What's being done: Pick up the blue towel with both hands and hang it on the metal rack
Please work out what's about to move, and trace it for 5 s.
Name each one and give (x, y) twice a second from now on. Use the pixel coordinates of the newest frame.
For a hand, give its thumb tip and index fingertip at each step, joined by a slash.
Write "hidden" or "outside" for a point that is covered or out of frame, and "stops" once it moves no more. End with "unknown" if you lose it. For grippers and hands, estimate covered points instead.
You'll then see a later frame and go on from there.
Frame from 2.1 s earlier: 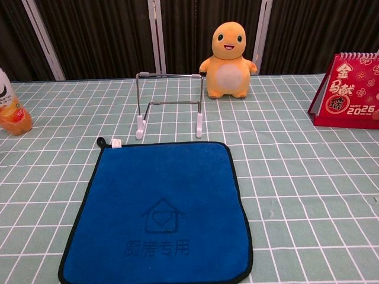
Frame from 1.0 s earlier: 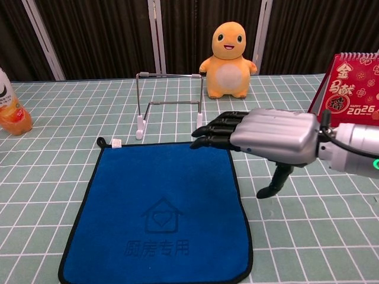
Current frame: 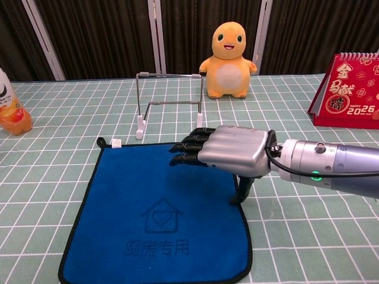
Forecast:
left robot hand: outside outside outside outside outside outside (41, 168)/(76, 129) (72, 208)/(104, 182) (78, 207)/(107, 183) (84, 206)/(113, 182) (86, 205)/(115, 180)
right robot hand: (232, 202)/(171, 164) (243, 197)/(181, 162) (240, 198)/(179, 165) (226, 192)/(174, 164) (215, 185)/(183, 169) (210, 179)/(198, 177) (211, 169)/(200, 167) (213, 164)/(202, 163) (215, 166)/(204, 165) stops

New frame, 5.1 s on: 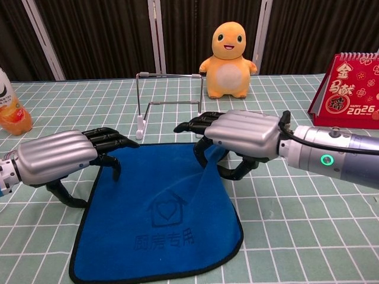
blue towel: (161, 209) (161, 209) (162, 209) (163, 209) (165, 182) (166, 137) (156, 64) (155, 44) (165, 67) (166, 88) (168, 96)
left robot hand: (86, 205)/(115, 179) (92, 201)/(121, 176) (100, 198)/(122, 182) (106, 192)/(117, 185) (104, 162)/(111, 156) (99, 115)/(107, 106) (101, 28)/(109, 19) (111, 6)/(120, 4) (116, 36)/(124, 26) (114, 59)/(121, 50) (111, 73)/(117, 63)
right robot hand: (217, 169)/(205, 167) (215, 169)/(203, 167) (216, 168)/(205, 167) (218, 167)/(206, 166) (221, 136)/(205, 130) (224, 85)/(201, 70) (213, 13)/(193, 3) (207, 5)/(191, 3) (214, 31)/(200, 21) (220, 60)/(210, 49) (224, 70)/(212, 60)

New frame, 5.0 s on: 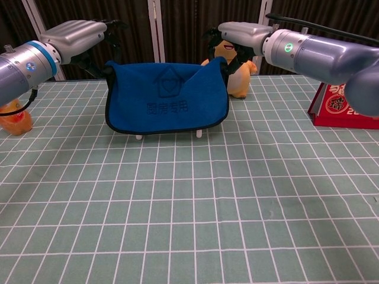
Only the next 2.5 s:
blue towel: (168, 96) (166, 100) (162, 104) stops
left robot hand: (111, 73)/(117, 63) (109, 76)/(118, 62) (103, 81)/(121, 44) (77, 91)/(96, 36) (40, 88)/(57, 23) outside
right robot hand: (224, 70)/(212, 60) (223, 76)/(208, 59) (221, 88)/(199, 44) (238, 81)/(214, 29) (280, 72)/(247, 5) outside

